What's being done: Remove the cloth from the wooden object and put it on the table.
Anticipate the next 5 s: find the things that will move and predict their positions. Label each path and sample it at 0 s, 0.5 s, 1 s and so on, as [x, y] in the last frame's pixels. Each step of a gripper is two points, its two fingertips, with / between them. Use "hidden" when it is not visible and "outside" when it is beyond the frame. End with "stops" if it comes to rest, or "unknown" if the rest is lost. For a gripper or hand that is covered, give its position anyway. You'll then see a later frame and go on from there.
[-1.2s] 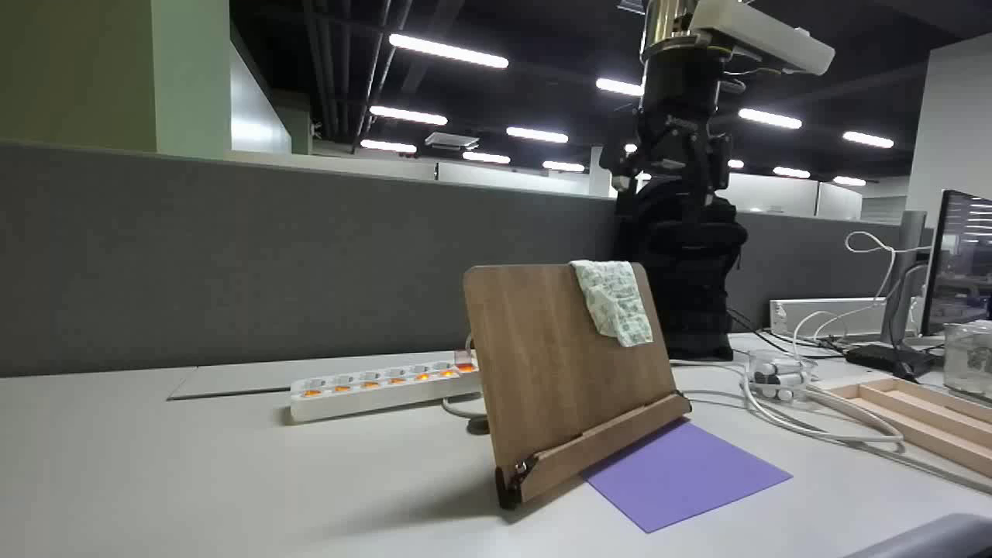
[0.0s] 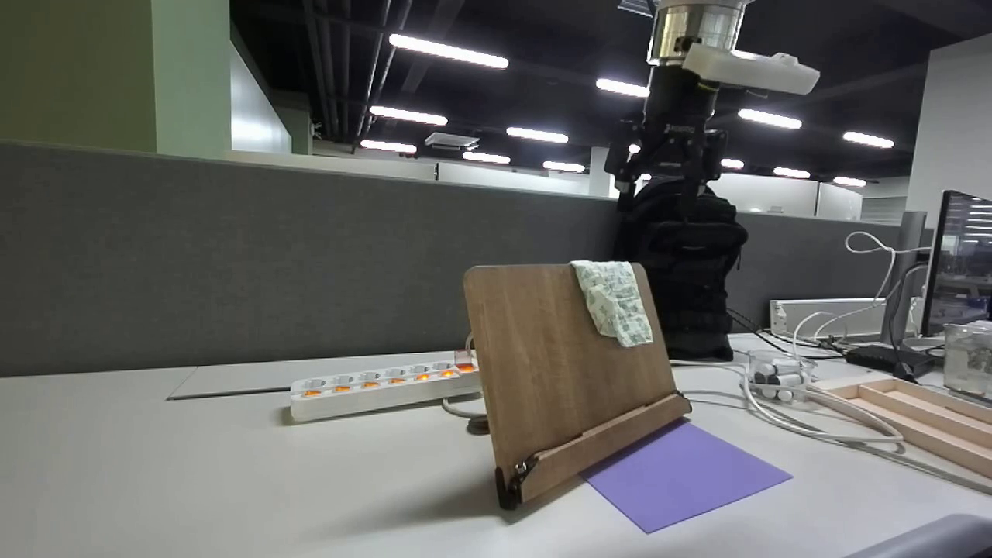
green patterned cloth: [614, 302] [614, 302] [614, 302] [614, 302] [614, 302] [615, 302] [631, 294] [690, 275] [793, 302] [866, 377] [764, 393]
black robot gripper: [625, 211]/[687, 214] [623, 244]/[677, 247] [607, 265]/[651, 265] [595, 282]/[627, 279] [601, 286]/[615, 285] [605, 288]/[611, 289] [633, 269]/[640, 270] [717, 232]/[726, 233] [801, 229]/[810, 231] [826, 268]/[835, 270] [767, 288]/[780, 290]

